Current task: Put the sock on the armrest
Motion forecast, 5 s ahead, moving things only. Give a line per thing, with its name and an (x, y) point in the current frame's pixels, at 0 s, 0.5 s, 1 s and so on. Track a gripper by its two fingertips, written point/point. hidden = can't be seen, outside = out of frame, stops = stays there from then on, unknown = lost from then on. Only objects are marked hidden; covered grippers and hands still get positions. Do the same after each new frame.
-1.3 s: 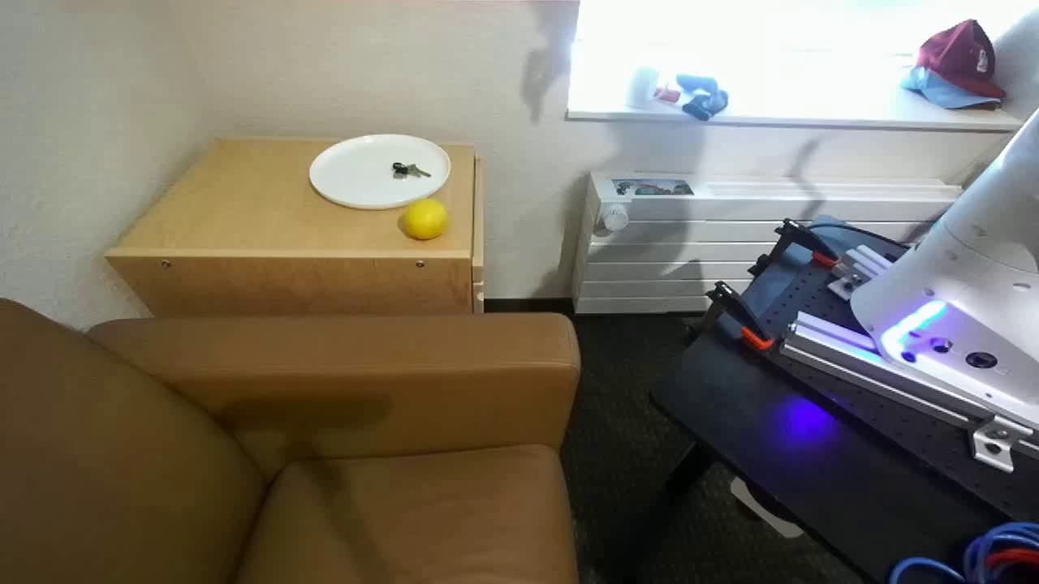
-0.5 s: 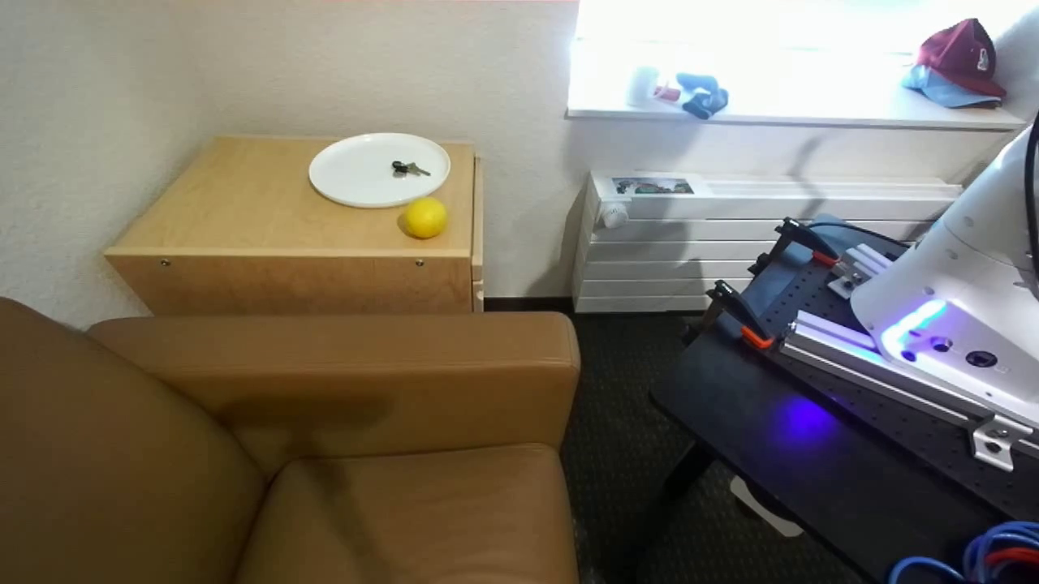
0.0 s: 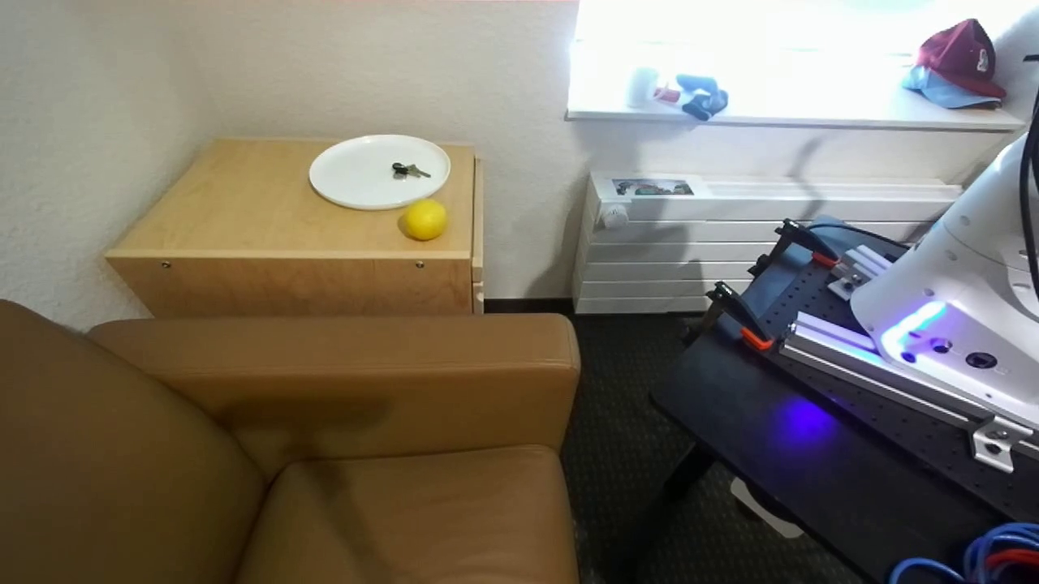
dark gray sock: (703, 97) (703, 97) (703, 97) (703, 97) (703, 97) (703, 97) (702, 97) (717, 69) (781, 13) (779, 4) (779, 13)
gripper: outside (779, 13)/(738, 3) (752, 60)/(714, 53) (741, 61)/(704, 54) (717, 87)/(684, 78) (722, 94)/(696, 87) (715, 97)/(708, 95) (744, 51)/(740, 51) outside outside outside

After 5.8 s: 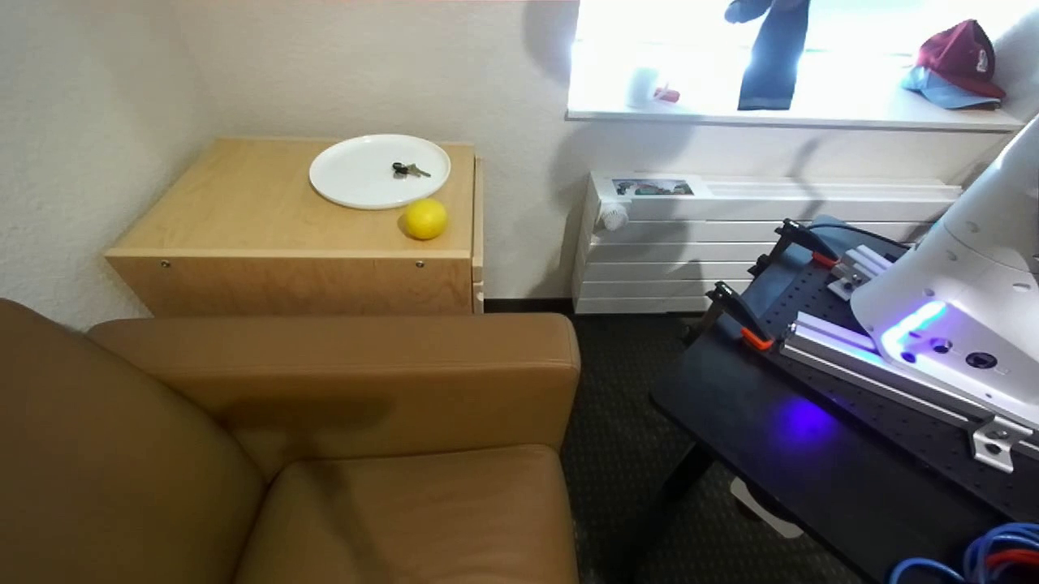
dark gray sock: (774, 39) (770, 40) (755, 66) (739, 93) (706, 130) (581, 213) (540, 219) (485, 234) (490, 250) (495, 279) (482, 316)
gripper: outside outside (744, 16)/(743, 20) (735, 21)/(736, 26) (684, 92)/(685, 96) (558, 161)/(556, 166) (537, 162)/(534, 167) (454, 185)/(448, 188) (471, 212)/(465, 215) (479, 236)/(472, 239) (473, 273)/(467, 276)

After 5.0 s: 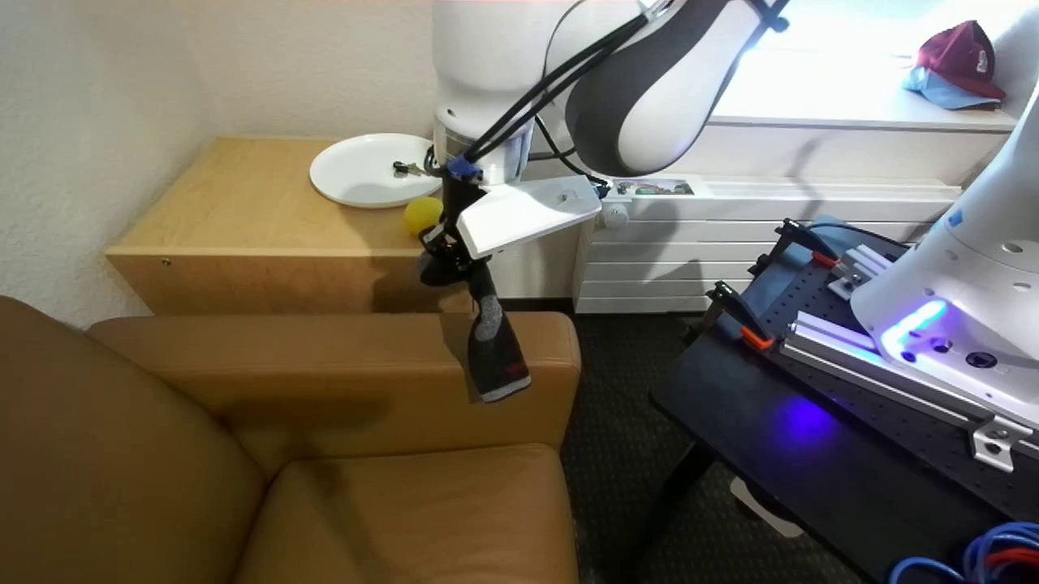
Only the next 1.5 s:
dark gray sock: (482, 316) (484, 319) (492, 342) (495, 339)
gripper: (473, 273)/(467, 276) (479, 275)/(473, 277) (496, 303)/(491, 306) (501, 292)/(496, 294)

